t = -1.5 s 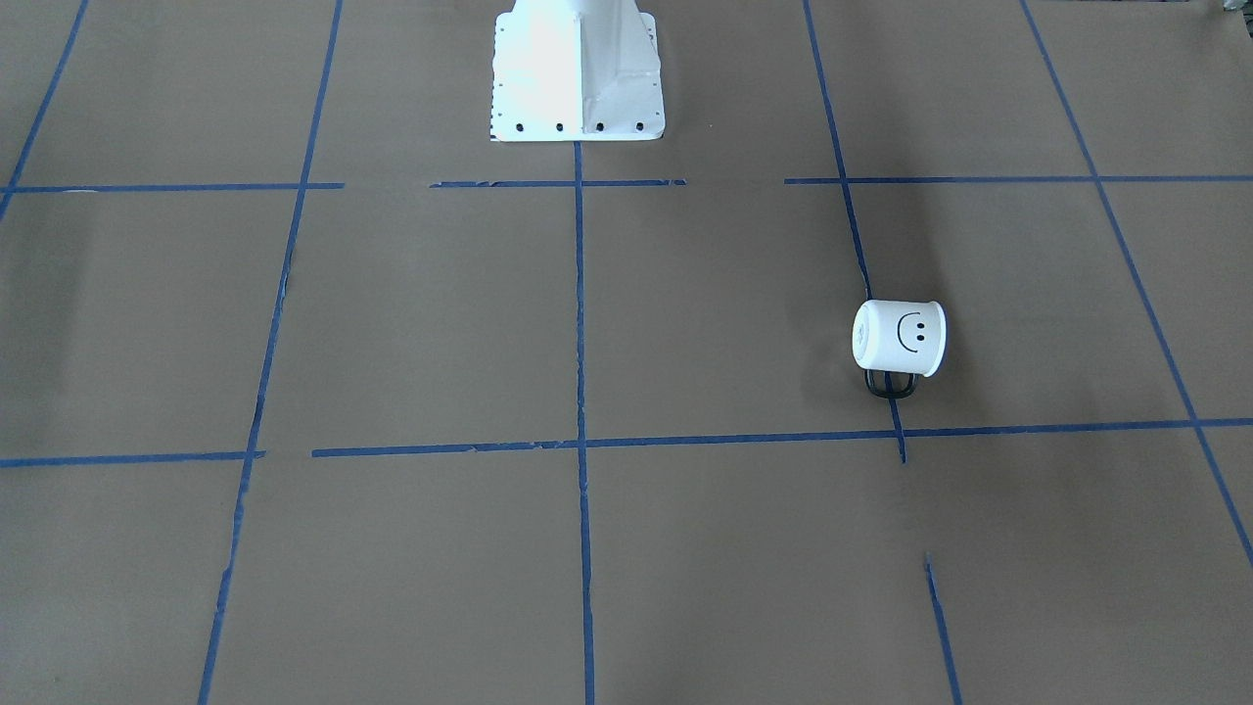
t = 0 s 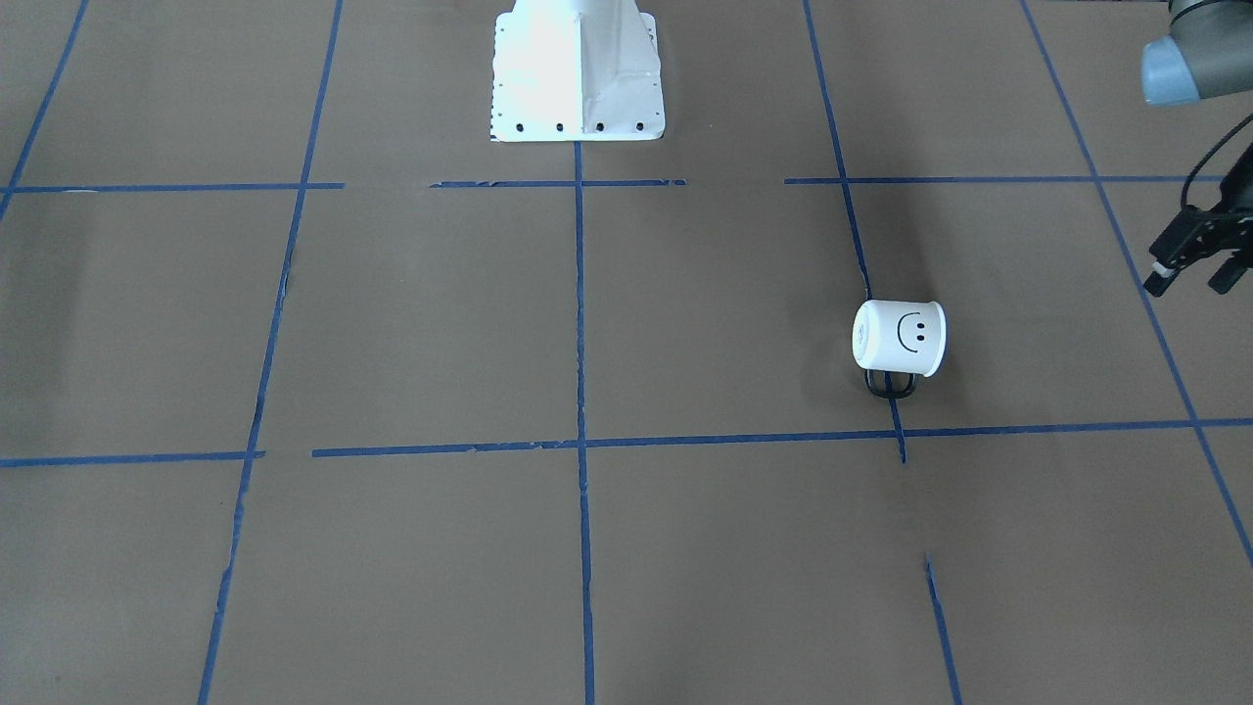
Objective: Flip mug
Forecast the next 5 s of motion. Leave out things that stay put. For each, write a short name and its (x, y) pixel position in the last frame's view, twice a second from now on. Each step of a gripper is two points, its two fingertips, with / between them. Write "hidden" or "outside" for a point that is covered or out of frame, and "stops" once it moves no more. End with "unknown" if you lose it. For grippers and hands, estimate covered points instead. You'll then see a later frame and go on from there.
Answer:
white smiley mug with black handle: (899, 341) (899, 341) (899, 341) (899, 341) (898, 341) (890, 341) (883, 341) (853, 342) (787, 345) (721, 348) (647, 328)
robot's left gripper: (1217, 289)/(1156, 290) (1099, 346)/(1051, 356) (1002, 382)/(963, 373) (961, 350)/(927, 329) (941, 341)/(909, 318) (914, 332)/(886, 306) (885, 332)/(874, 321) (841, 330)/(840, 328) (796, 337)/(795, 336) (717, 362)/(714, 362) (618, 332)/(616, 333)

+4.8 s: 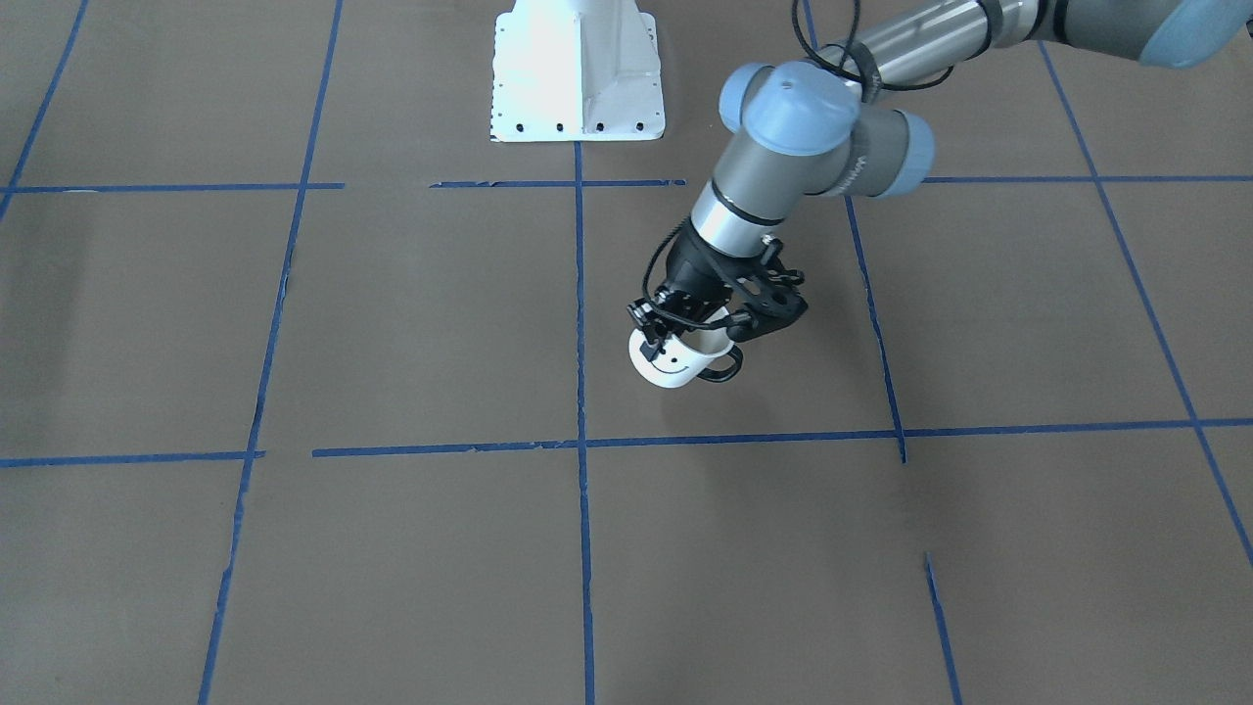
white smiley mug with black handle: (679, 351) (616, 301) (600, 297) stops
robot's left gripper: (653, 354)/(650, 355) (584, 304)/(581, 305) (571, 308)/(568, 309) (582, 286)/(542, 301) (704, 266)/(631, 274) (1002, 308)/(918, 307) outside/(1170, 280) outside outside stops

